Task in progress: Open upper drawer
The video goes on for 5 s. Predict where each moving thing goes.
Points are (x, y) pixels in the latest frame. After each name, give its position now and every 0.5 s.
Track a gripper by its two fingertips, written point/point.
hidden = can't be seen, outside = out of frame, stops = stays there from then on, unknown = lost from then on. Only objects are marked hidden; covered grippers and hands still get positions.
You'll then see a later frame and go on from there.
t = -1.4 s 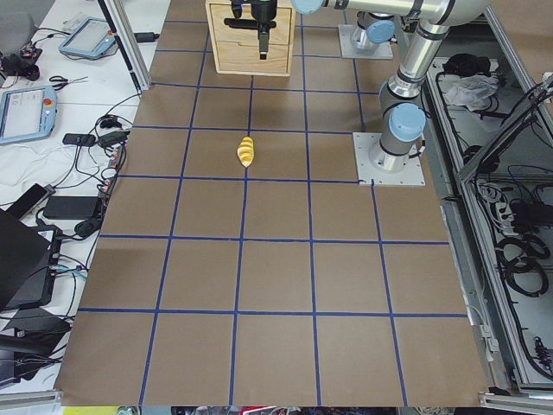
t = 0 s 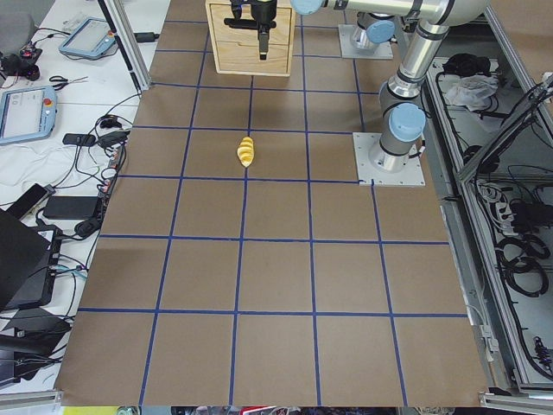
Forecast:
wooden upper drawer with black handle: (251, 12) (251, 12) (251, 12) (251, 12) (251, 12) (251, 12) (251, 14) (250, 25) (248, 36) (247, 47) (247, 47)
black robot gripper: (264, 59)/(264, 56) (253, 53)/(253, 51) (244, 48)/(244, 46) (242, 45)/(242, 43) (238, 53)/(238, 50) (234, 62)/(234, 59) (231, 70)/(231, 67) (236, 70)/(236, 66) (241, 69)/(241, 66) (246, 69)/(246, 66) (255, 67)/(255, 63)

